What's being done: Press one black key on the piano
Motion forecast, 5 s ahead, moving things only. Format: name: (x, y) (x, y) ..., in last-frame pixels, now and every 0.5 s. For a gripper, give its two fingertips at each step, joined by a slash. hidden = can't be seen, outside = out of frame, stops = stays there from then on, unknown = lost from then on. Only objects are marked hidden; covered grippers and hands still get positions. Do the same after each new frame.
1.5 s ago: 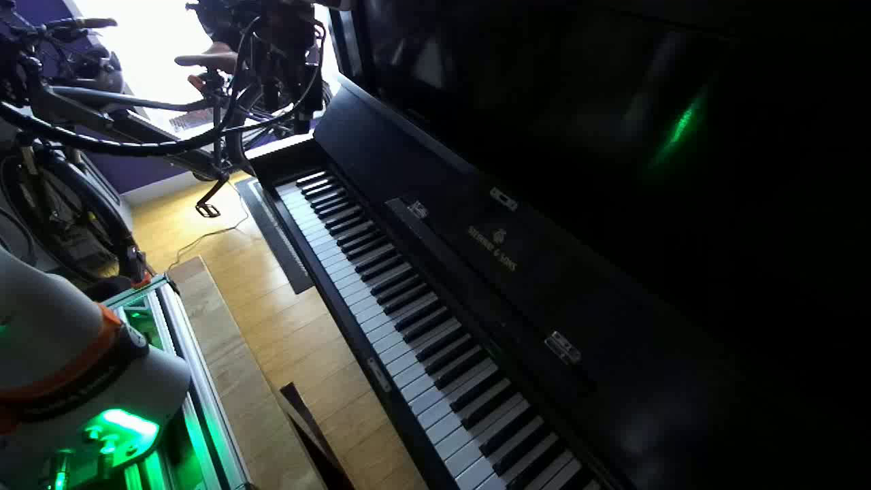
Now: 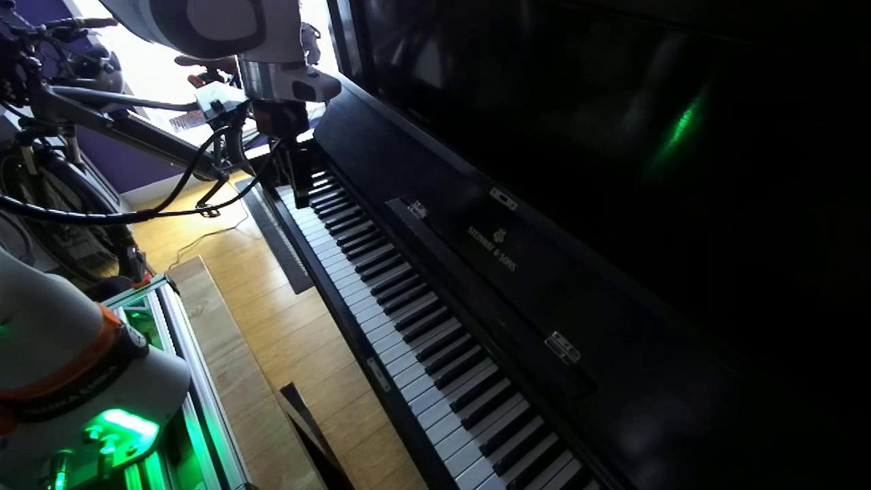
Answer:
gripper: (303, 207)/(287, 186) (304, 207)/(289, 186) (342, 219)/(325, 197) (356, 237)/(337, 216) (353, 241)/(345, 232) (352, 238)/(352, 238) (354, 242)/(354, 241) (354, 243)/(354, 242) (363, 233)/(353, 223) (354, 213)/(332, 192) (338, 185)/(315, 164)

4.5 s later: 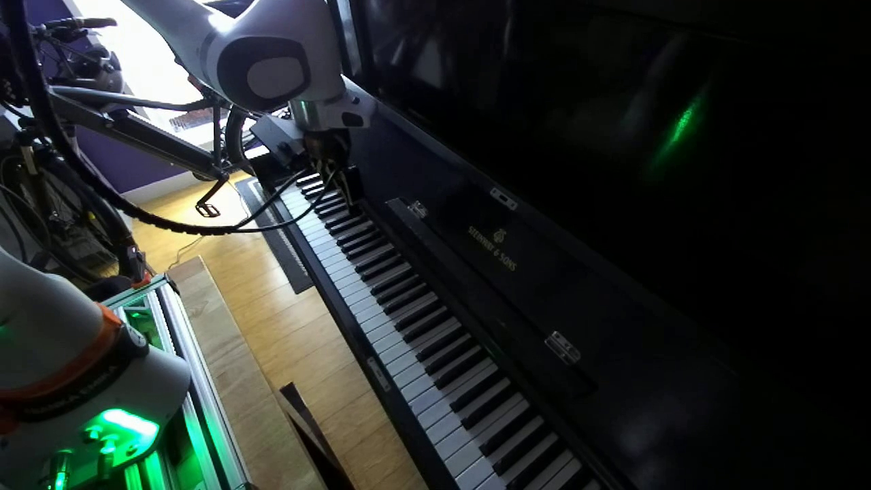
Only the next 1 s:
gripper: (353, 211)/(330, 191) (337, 183)/(314, 161) (322, 155)/(299, 133)

